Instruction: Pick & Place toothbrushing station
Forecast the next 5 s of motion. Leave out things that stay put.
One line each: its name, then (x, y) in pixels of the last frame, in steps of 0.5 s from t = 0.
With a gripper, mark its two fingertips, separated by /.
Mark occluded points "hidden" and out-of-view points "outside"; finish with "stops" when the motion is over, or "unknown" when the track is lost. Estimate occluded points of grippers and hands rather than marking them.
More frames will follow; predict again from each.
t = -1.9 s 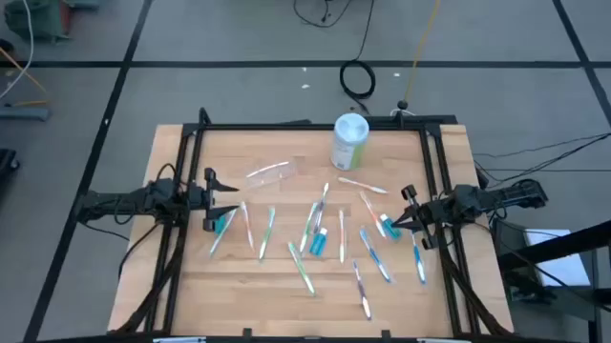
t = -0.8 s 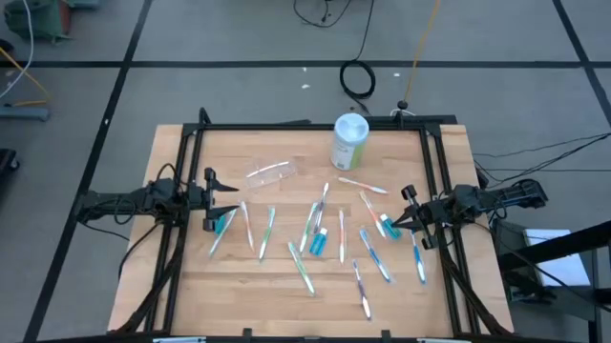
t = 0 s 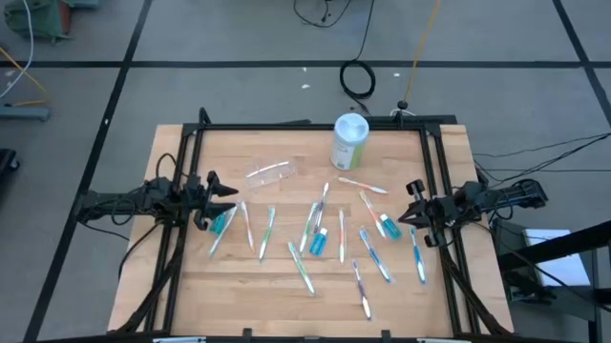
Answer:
green and white toothbrush: (266, 233) (266, 233) (266, 233) (266, 233) (266, 233) (267, 234) (270, 240) (268, 247) (266, 249) (265, 242) (265, 236)
robot's left gripper: (239, 192)/(236, 205) (236, 204)/(229, 216) (247, 200)/(244, 213) (259, 208)/(262, 221) (262, 222)/(270, 232) (270, 225)/(279, 231) (271, 234)/(274, 236) (271, 246)/(271, 247) (273, 247)/(273, 247) (271, 244)/(271, 244) (270, 233)/(270, 233)
robot's right gripper: (398, 221)/(398, 221) (404, 217)/(404, 217) (388, 193)/(388, 193) (384, 192)/(384, 192) stops

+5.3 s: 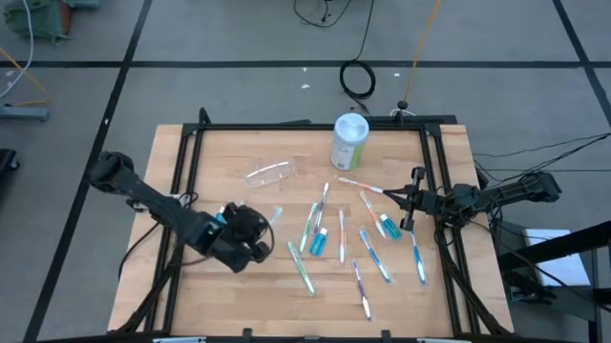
green and white toothbrush: (264, 232) (258, 198) (251, 164) (248, 148) (247, 143) (248, 145) (251, 155) (252, 162) stops
robot's left gripper: (268, 223)/(268, 223) (258, 188)/(258, 188) (256, 156)/(256, 156) (252, 125)/(252, 125) (252, 124)/(252, 124) (250, 137)/(250, 137) (255, 148)/(255, 148) (254, 155)/(254, 155) (252, 160)/(255, 162) (249, 160)/(259, 164) (258, 162)/(266, 169)

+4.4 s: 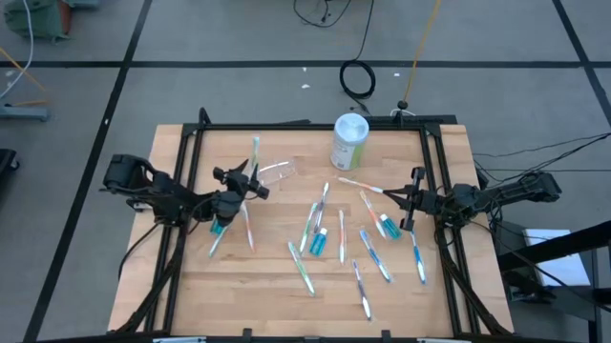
orange and white toothbrush: (372, 213) (372, 213) (372, 213) (372, 213) (372, 213) (372, 213) (373, 215) (368, 214) (353, 207) (353, 194) (353, 181)
small blue mouthwash bottle: (390, 227) (390, 227) (390, 227) (390, 227) (390, 227) (390, 227) hidden hidden hidden hidden (409, 203)
robot's left gripper: (249, 160)/(258, 164) (255, 162)/(264, 168) (270, 167)/(278, 176) (270, 181)/(276, 191) (269, 182)/(276, 191) (270, 182)/(275, 191) (269, 182)/(275, 192) (269, 184)/(275, 193) (269, 188)/(275, 198) stops
robot's right gripper: (382, 194)/(382, 193) (381, 194)/(382, 191) (375, 201)/(377, 191) (365, 202)/(368, 192) (364, 211)/(369, 202) (366, 210)/(371, 203) (367, 210)/(368, 210) (355, 209)/(355, 209) (346, 202)/(346, 202) (342, 189)/(342, 189) (349, 173)/(349, 173)

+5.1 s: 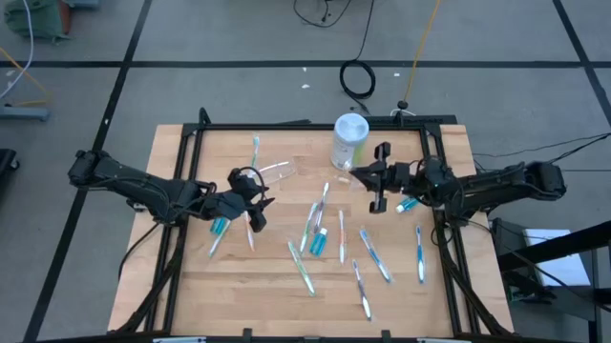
orange and white toothbrush: (353, 178) (335, 172) (317, 165) (308, 164) (306, 165) (305, 165) (290, 157) (281, 151) (283, 151) stops
robot's left gripper: (270, 188)/(275, 198) (280, 183)/(284, 194) (283, 161)/(289, 173) (295, 151)/(298, 163) (303, 149)/(306, 159) (305, 153)/(305, 155) (294, 145)/(294, 145) (280, 123)/(280, 123) (288, 134)/(289, 134) (289, 140)/(289, 140) (282, 140)/(288, 144)
robot's right gripper: (350, 168)/(350, 168) (338, 152)/(338, 152) (312, 155)/(312, 155) (304, 158)/(304, 158) (304, 159)/(304, 159) (303, 158)/(303, 158) (304, 166)/(305, 158) (306, 171)/(307, 161) (305, 176)/(306, 166) stops

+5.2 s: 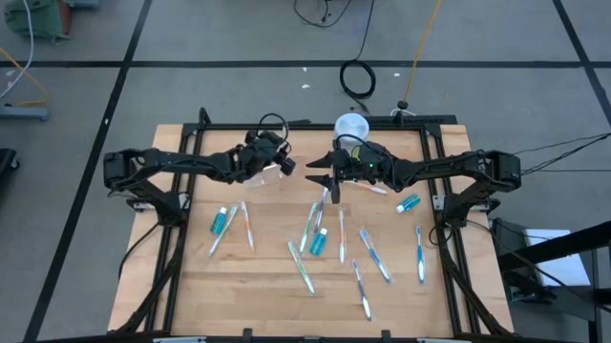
teal and white toothbrush: (222, 232) (222, 232) (222, 232) (222, 232) (222, 232) (222, 232) (228, 232) (233, 232) (240, 226) (236, 190) (223, 145)
robot's left gripper: (282, 139)/(289, 144) (268, 151)/(274, 157) (252, 185)/(257, 191) (229, 211)/(235, 216) (223, 222)/(229, 226) (225, 223)/(230, 226) (228, 224)/(229, 225) (237, 223)/(237, 223) (248, 223)/(248, 223) (246, 187)/(246, 187) (225, 138)/(226, 138)

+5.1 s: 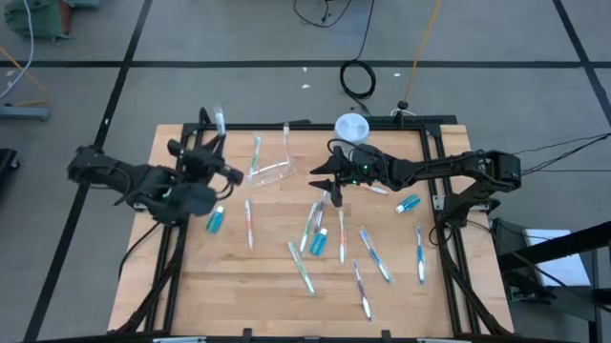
teal and white toothbrush: (221, 136) (225, 131) (264, 124) (251, 129) (242, 151) (247, 157) (250, 160) stops
robot's left gripper: (225, 133)/(225, 133) (228, 129)/(228, 129) (267, 117)/(267, 118) (253, 124)/(254, 124) (243, 147)/(243, 147) (251, 154)/(251, 155) (250, 156)/(251, 157) (248, 154)/(255, 160) (250, 151)/(258, 159) (265, 151)/(272, 160) (265, 154)/(272, 163)
robot's right gripper: (309, 182)/(310, 173) (309, 182)/(310, 173) (309, 183)/(310, 173) (311, 185)/(312, 176) (310, 186)/(311, 177) (308, 183)/(309, 174) (308, 183)/(309, 173) (308, 183)/(309, 173) (315, 196)/(316, 187) (347, 208)/(349, 199) (396, 245)/(402, 239)

